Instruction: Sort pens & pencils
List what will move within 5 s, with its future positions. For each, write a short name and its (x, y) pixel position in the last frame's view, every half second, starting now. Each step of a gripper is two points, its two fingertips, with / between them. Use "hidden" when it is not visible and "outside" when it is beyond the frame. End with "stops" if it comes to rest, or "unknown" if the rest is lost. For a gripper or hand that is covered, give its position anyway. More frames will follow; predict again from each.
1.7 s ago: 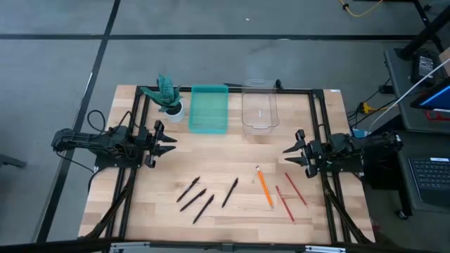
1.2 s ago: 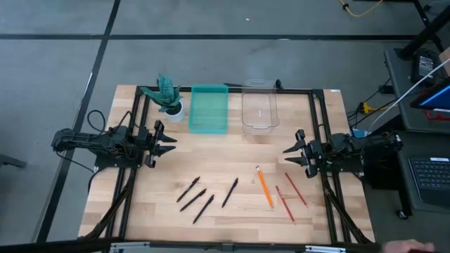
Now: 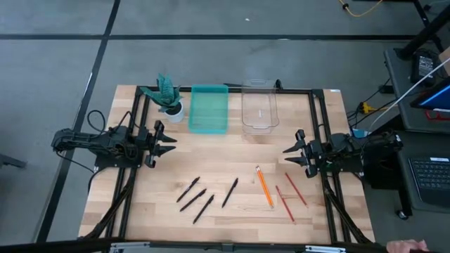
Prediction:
robot's left gripper: (177, 142)/(176, 147) (177, 142)/(176, 147) (177, 142)/(176, 147) (177, 142)/(176, 147) (177, 142)/(176, 147) (177, 142)/(176, 147) (177, 142)/(176, 146) (176, 129)/(176, 133) (178, 127)/(178, 135) (195, 131)/(196, 139) (199, 134)/(200, 142)
robot's right gripper: (285, 159)/(283, 152) (285, 159)/(283, 152) (285, 159)/(283, 152) (285, 159)/(283, 152) (285, 159)/(283, 152) (285, 159)/(284, 152) (286, 158)/(284, 152) (288, 155)/(285, 149) (298, 137)/(297, 126) (288, 140)/(290, 131) (289, 151)/(294, 144)

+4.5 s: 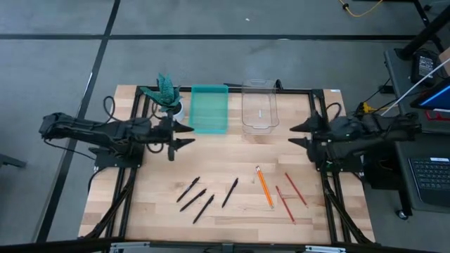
red pencil: (296, 189) (296, 189) (296, 189) (296, 189) (296, 189) (296, 189) (296, 189) (296, 188) (293, 186) (285, 175) (274, 143)
robot's right gripper: (288, 140)/(290, 131) (289, 151)/(294, 144) (292, 167)/(297, 160) (293, 181)/(299, 174) (291, 181)/(297, 176) (288, 186)/(295, 180) (290, 185)/(293, 182) (291, 184)/(291, 184) (288, 183)/(288, 183) (278, 174)/(279, 174) (265, 135)/(265, 135)

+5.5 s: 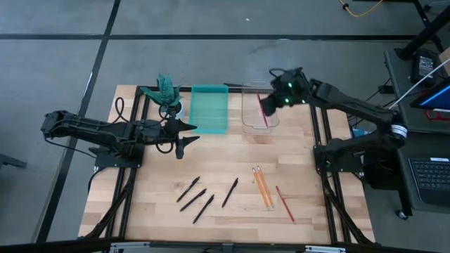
robot's right gripper: (260, 101)/(260, 101) (257, 94)/(257, 94) (255, 103)/(255, 103) (255, 104)/(255, 104) (255, 103)/(257, 103) (256, 99)/(259, 98) (273, 100)/(275, 97) (285, 120)/(287, 117) (286, 143)/(288, 140) (286, 177)/(288, 173) (284, 191)/(287, 187)

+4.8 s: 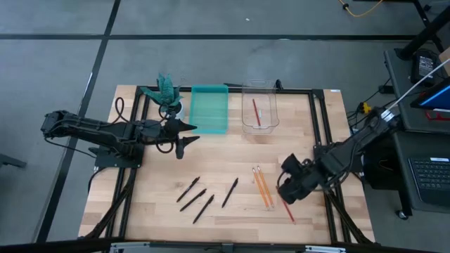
red pencil: (285, 204) (285, 204) (285, 204) (285, 204) (285, 204) (285, 204) (285, 204) (286, 204) (285, 201) (279, 183) (273, 151)
robot's left gripper: (198, 128)/(200, 136) (201, 140)/(200, 148) (207, 151)/(206, 160) (210, 155)/(210, 164) stops
robot's right gripper: (285, 186)/(288, 183) (284, 192)/(287, 189) (284, 192)/(287, 188) (281, 195)/(287, 189) (278, 204)/(284, 199) (280, 205)/(286, 200) (282, 207)/(287, 204) (284, 205)/(284, 204) (284, 201)/(284, 201) (281, 185)/(281, 185) (276, 155)/(276, 155)

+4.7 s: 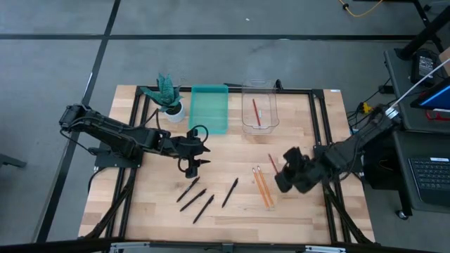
red pencil: (276, 172) (271, 137) (267, 112) (264, 99) (262, 104) (263, 109) (263, 113) stops
robot's left gripper: (210, 152)/(210, 161) (211, 152)/(210, 161) (206, 142)/(206, 152) stops
robot's right gripper: (279, 174)/(279, 174) (273, 141)/(273, 141) (268, 108)/(268, 108) (262, 98)/(262, 98) (260, 106)/(260, 106) (263, 110)/(263, 110) (262, 111)/(264, 111) (258, 98)/(260, 98) (269, 117)/(271, 115) (270, 146)/(271, 145) (265, 171)/(266, 169)

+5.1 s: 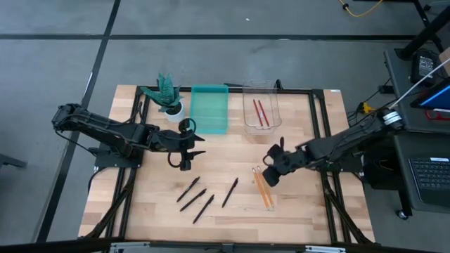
orange pencil: (266, 187) (266, 187) (264, 187) (264, 187) (266, 186) (272, 183) (274, 182) (269, 160) (262, 134) (256, 112) (259, 104)
robot's right gripper: (264, 174)/(266, 172) (262, 181)/(264, 179) (259, 185)/(261, 183) (261, 182)/(263, 180) (263, 181)/(265, 180) (269, 175)/(272, 174) (269, 175)/(270, 174) (262, 174)/(262, 174) (255, 149)/(256, 149) (254, 103)/(254, 103) (257, 92)/(257, 92)

